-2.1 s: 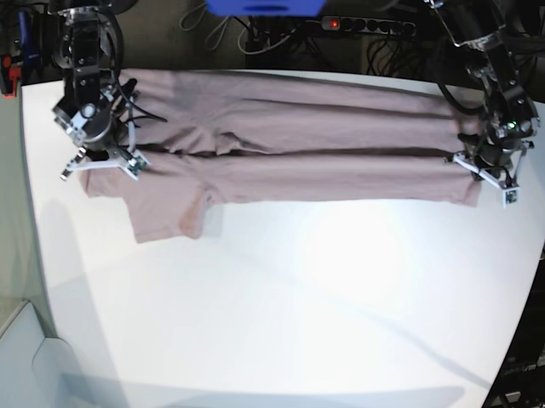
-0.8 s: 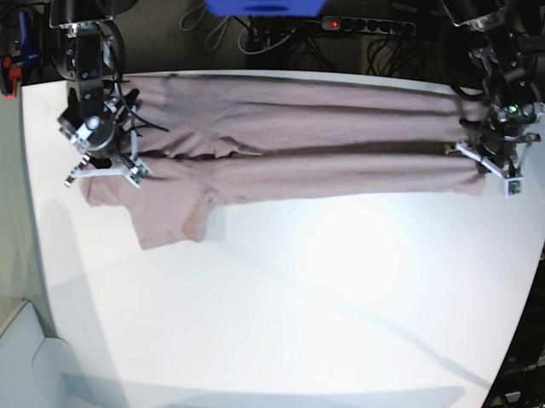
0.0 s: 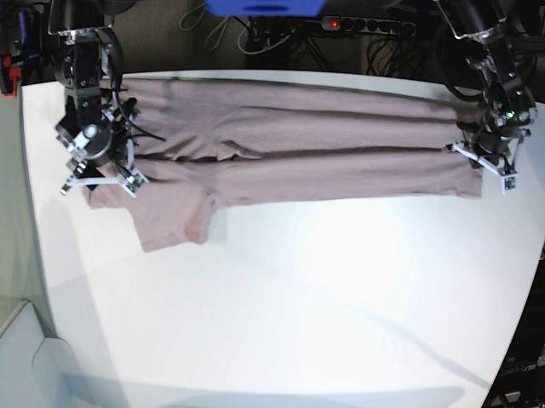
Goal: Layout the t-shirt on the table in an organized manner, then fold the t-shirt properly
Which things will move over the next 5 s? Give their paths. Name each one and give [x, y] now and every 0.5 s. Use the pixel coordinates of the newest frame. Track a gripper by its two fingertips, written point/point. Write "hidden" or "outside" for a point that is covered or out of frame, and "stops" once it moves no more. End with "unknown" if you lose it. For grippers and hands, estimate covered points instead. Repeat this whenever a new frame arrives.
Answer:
mauve t-shirt: [269, 147] [268, 146] [268, 147] [267, 148] [267, 146] [267, 144] [267, 143] [266, 143] [266, 144] [266, 137] [268, 134]
robot's right gripper: [121, 156]/[106, 172] [91, 176]/[69, 195] [143, 232]/[119, 247] [168, 224]/[145, 237] [161, 225]/[160, 226] [103, 218]/[102, 219] [137, 215]/[119, 225] [140, 223]/[116, 232] [131, 223]/[129, 224] [81, 200]/[79, 201] [106, 140]/[105, 140]

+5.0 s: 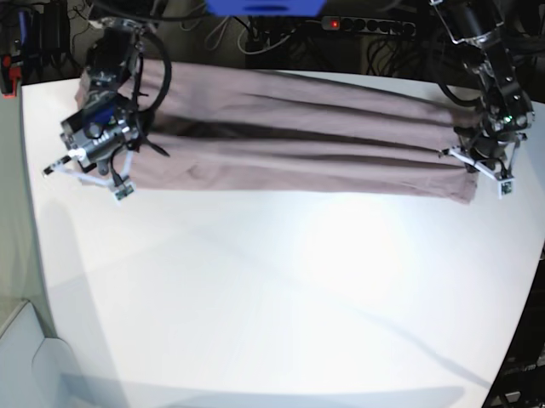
mauve t-shirt: [268, 134] [268, 135] [265, 166] [263, 170] [264, 168] [264, 167] [264, 167] [264, 167] [264, 167] [264, 172] [261, 171]
robot's left gripper: [469, 166]/[468, 166] [469, 166]/[468, 166] [467, 167]/[466, 168] [463, 164]/[462, 164] [482, 165]/[462, 165] [488, 148]/[460, 149] [482, 146]/[456, 150] [480, 144]/[452, 149] [479, 142]/[452, 148] [462, 154]/[459, 155] [474, 169]/[471, 169]
robot's right gripper: [102, 145]/[101, 146] [129, 122]/[128, 122] [127, 163]/[112, 169] [127, 170]/[112, 176] stops

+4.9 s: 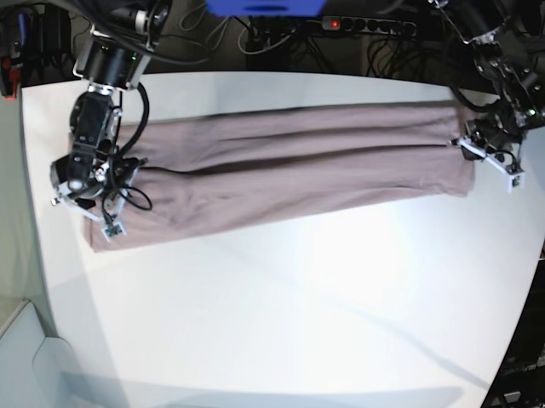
mauve t-shirt: [265, 170] [246, 175] [231, 178] [223, 178] [215, 178] [209, 179] [207, 179] [207, 179] [210, 171] stops
robot's left gripper: [473, 161]/[470, 161] [423, 189]/[420, 189] [320, 194]/[316, 193] [247, 193]/[244, 193] [240, 196]/[236, 195] [218, 196]/[214, 195] [219, 194]/[215, 193] [218, 216]/[184, 210] [308, 211]/[307, 211] [316, 195]/[315, 195] [320, 195]/[320, 195]
robot's right gripper: [128, 172]/[113, 178] [128, 174]/[113, 180] [128, 175]/[113, 180] [129, 175]/[114, 181] [129, 175]/[114, 181] [130, 175]/[115, 181] [129, 174]/[114, 181] [129, 175]/[114, 181] [123, 168]/[97, 179] [96, 176]/[67, 184] [106, 180]/[77, 184]

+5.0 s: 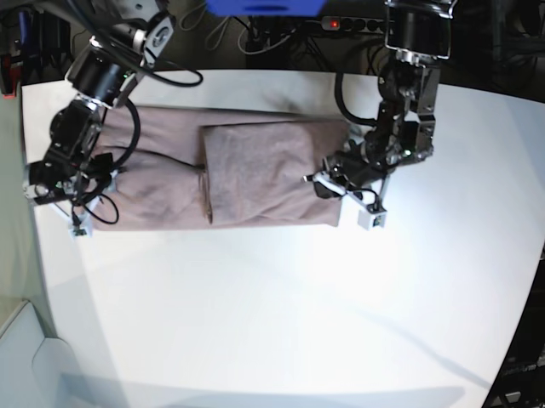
mauve t-shirt: [209, 168] [208, 170] [207, 169] [212, 168] [216, 168] [219, 170] [241, 173] [261, 175] [274, 177] [283, 178] [285, 181]
robot's left gripper: [320, 195]/[320, 195] [320, 194]/[320, 194] [320, 194]/[320, 194] [320, 195]/[320, 195] [335, 196]/[335, 196] [372, 183]/[371, 183] [361, 176]/[361, 177] [362, 176]/[362, 176] [359, 173]/[359, 173] [351, 173]/[351, 173] [354, 165]/[354, 165]
robot's right gripper: [106, 180]/[77, 184] [103, 181]/[75, 183] [117, 175]/[95, 174] [121, 178]/[118, 178] [113, 183]/[109, 184] [121, 198]/[117, 199] [170, 208]/[166, 210] [247, 196]/[243, 199] [288, 194]/[285, 198] [344, 190]/[342, 195] [324, 217]/[321, 222]

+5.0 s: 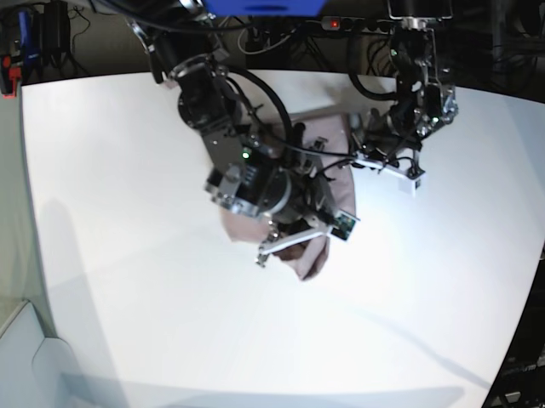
mauve t-shirt: [285, 181] [283, 178] [282, 176] [284, 174] [287, 172] [288, 171] [289, 170] [291, 168] [294, 164] stops
robot's left gripper: [354, 165]/[354, 165] [406, 169]/[406, 169] [457, 147]/[457, 147] [458, 147]/[458, 148] [458, 147]/[458, 148] [458, 148]/[458, 148] [458, 153]/[458, 153] [458, 152]/[458, 153] [447, 150]/[447, 150] [401, 169]/[401, 170] [393, 167]/[386, 171]
robot's right gripper: [324, 217]/[321, 222] [320, 209]/[317, 214] [326, 191]/[324, 195] [328, 189]/[326, 194] [347, 168]/[337, 192] [267, 213]/[244, 235] [257, 175]/[252, 180] [320, 98]/[319, 105] [248, 177]/[243, 183] [222, 177]/[216, 182] [217, 175]/[211, 181]

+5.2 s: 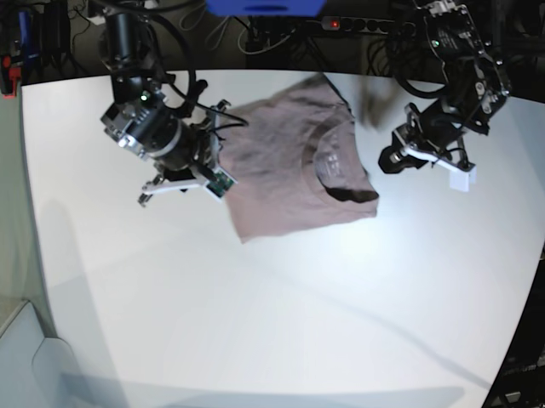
mauve t-shirt: [294, 164] [294, 164] [294, 165] [279, 167] [260, 169] [245, 169] [220, 154] [233, 177] [237, 183] [242, 188] [244, 191]
robot's left gripper: [392, 166]/[383, 171] [384, 167]/[349, 181] [349, 169]/[316, 184] [317, 176]/[287, 181] [297, 181]/[290, 181] [274, 213]/[271, 209] [211, 189]/[212, 183] [230, 210]/[231, 204] [231, 226]/[236, 202] [226, 261]/[231, 231] [279, 310]/[272, 279]
robot's right gripper: [217, 175]/[212, 181] [214, 175]/[209, 181] [214, 177]/[209, 183] [211, 177]/[207, 183] [146, 192]/[140, 196] [70, 186]/[63, 188] [61, 157]/[54, 159] [51, 147]/[45, 148] [52, 147]/[45, 149] [59, 146]/[52, 147] [71, 145]/[64, 146]

